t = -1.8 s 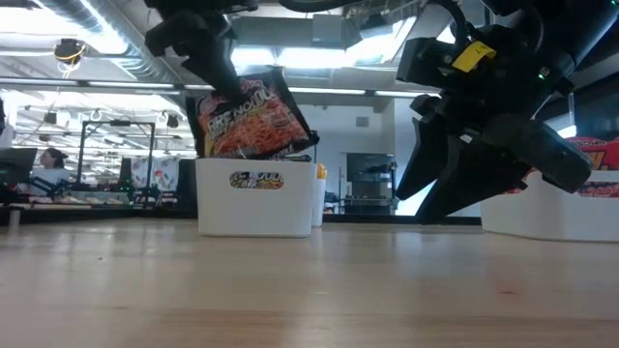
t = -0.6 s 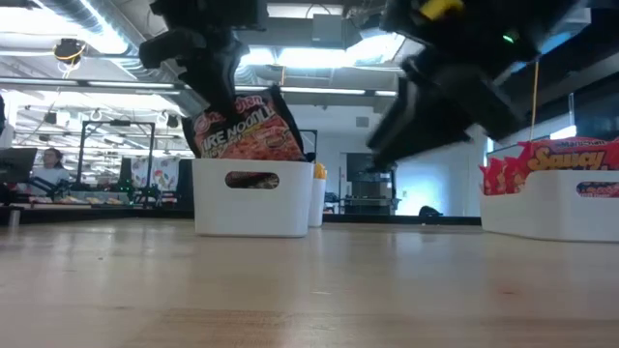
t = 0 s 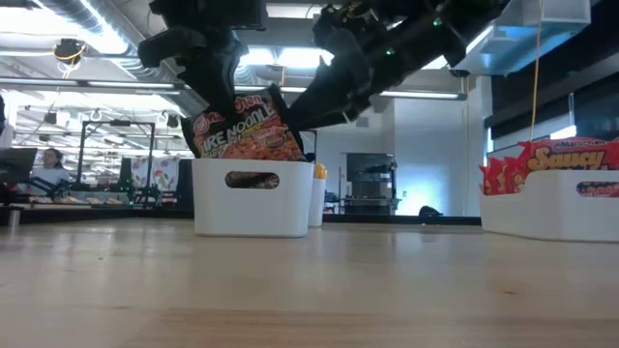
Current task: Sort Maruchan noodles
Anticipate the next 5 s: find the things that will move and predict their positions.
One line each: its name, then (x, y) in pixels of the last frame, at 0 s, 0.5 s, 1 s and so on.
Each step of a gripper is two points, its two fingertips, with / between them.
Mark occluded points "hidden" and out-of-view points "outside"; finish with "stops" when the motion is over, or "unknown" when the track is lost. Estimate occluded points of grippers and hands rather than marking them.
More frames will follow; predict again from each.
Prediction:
black Maruchan Fire Noodle packet: (245, 141) (234, 143) (231, 146) (233, 155) (234, 163) (236, 172) (237, 174) (240, 175) (242, 181) stops
white plastic bin: (252, 197) (238, 197) (232, 197) (233, 197) (235, 197) (236, 197) (237, 197) (239, 197) (243, 197) stops
robot's left gripper: (235, 122)/(235, 122) (237, 121)/(237, 121) (233, 123)/(233, 123) (230, 153)/(230, 153) (236, 154)/(236, 154) (238, 154)/(238, 154) (240, 156)/(237, 157) (237, 118)/(231, 118) (223, 140)/(218, 142) (222, 151)/(217, 154) (221, 96)/(216, 95)
robot's right gripper: (283, 123)/(290, 129) (278, 135)/(279, 136) (281, 157)/(281, 157) (288, 161)/(288, 161) (269, 84)/(269, 84) (264, 131)/(264, 131) (269, 159)/(269, 159) (276, 138)/(276, 138) (263, 116)/(263, 116) (272, 167)/(272, 167) (281, 120)/(281, 120)

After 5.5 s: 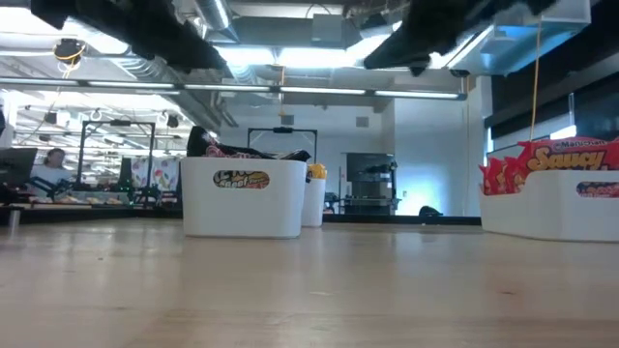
robot's left gripper: (226, 64)/(219, 58) (211, 61)/(210, 60) (189, 58)/(189, 58) (167, 65)/(166, 64) (153, 64)/(153, 64) (147, 66)/(147, 66) (158, 75)/(157, 75) (164, 91)/(163, 90) stops
robot's right gripper: (360, 61)/(360, 61) (420, 40)/(420, 40) (460, 47)/(460, 48) (474, 60)/(474, 60) (485, 80)/(485, 80) (496, 80)/(496, 80) stops

